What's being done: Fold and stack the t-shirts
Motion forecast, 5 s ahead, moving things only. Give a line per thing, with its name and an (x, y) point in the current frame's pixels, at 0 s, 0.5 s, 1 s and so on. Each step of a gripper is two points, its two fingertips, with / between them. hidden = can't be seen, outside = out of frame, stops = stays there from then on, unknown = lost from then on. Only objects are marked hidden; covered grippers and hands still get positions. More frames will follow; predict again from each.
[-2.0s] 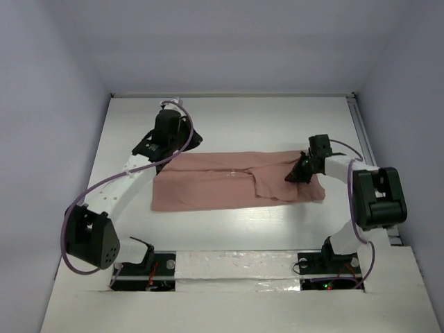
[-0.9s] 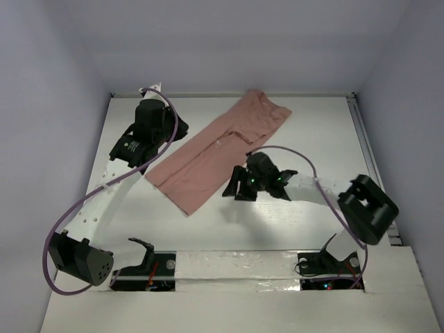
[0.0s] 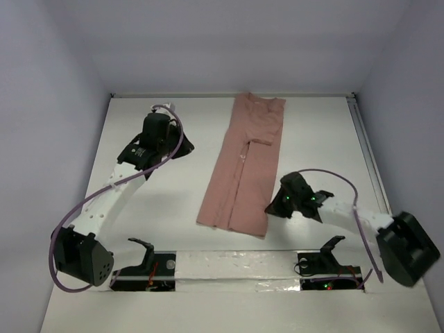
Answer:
pink t-shirt: (246, 169) (247, 171) (247, 171) (247, 171) (252, 154) (254, 144) (255, 139) (255, 139) (255, 139) (249, 147) (237, 158)
robot's left gripper: (192, 147)/(194, 146) (193, 200)/(205, 199) (195, 225)/(205, 224) (203, 225)/(206, 224) (211, 194)/(213, 194) (227, 137)/(229, 136) (227, 134)/(229, 133) (225, 129)/(233, 127) (233, 146)/(236, 145) (222, 172)/(224, 172) (212, 187)/(215, 186)
robot's right gripper: (265, 211)/(266, 211) (269, 227)/(282, 234) (264, 234)/(270, 239) (265, 237)/(265, 237) (273, 205)/(273, 205) (285, 156)/(285, 156) (284, 143)/(284, 143) (283, 138)/(291, 143) (261, 147)/(261, 147) (269, 181)/(269, 181) (274, 188)/(274, 188)

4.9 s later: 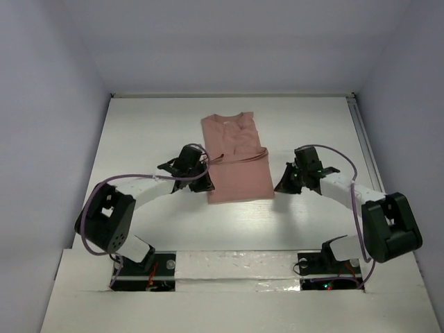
pink t-shirt: (237, 158) (237, 158) (237, 158) (237, 158) (237, 158) (232, 158) stops
robot's left gripper: (212, 188)/(215, 187) (212, 200)/(215, 199) (207, 196)/(210, 195) (214, 192)/(217, 191) (215, 194)/(218, 193) (213, 194)/(216, 193) (203, 189)/(209, 187) (197, 205)/(206, 199) (200, 203)/(206, 199) stops
robot's right gripper: (274, 190)/(274, 190) (271, 194)/(271, 194) (257, 162)/(257, 162) (238, 163)/(238, 163) (237, 168)/(237, 168) (233, 140)/(233, 140) (244, 144)/(244, 144) (268, 184)/(278, 187) (262, 196)/(268, 200) (261, 193)/(264, 196) (265, 197)/(265, 197)

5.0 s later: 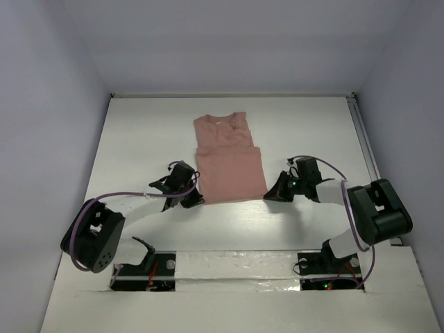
pink t-shirt: (229, 159) (234, 157) (237, 148) (238, 139) (237, 140) (234, 148) (231, 152) (229, 151) stops
robot's left gripper: (202, 201)/(203, 200) (204, 202)/(206, 202) (203, 133)/(205, 132) (202, 126)/(209, 122) (219, 125)/(222, 123) (221, 159)/(223, 158) (217, 138)/(219, 137) (201, 146)/(203, 145) (192, 141)/(195, 139) (174, 114)/(197, 107) (159, 135)/(180, 128)
robot's right gripper: (265, 197)/(265, 197) (275, 199)/(275, 199) (269, 135)/(269, 135) (258, 118)/(265, 121) (260, 128)/(260, 128) (259, 160)/(259, 160) (256, 134)/(256, 134) (246, 131)/(246, 131) (248, 132)/(248, 132) (270, 118)/(282, 123) (301, 144)/(319, 150)

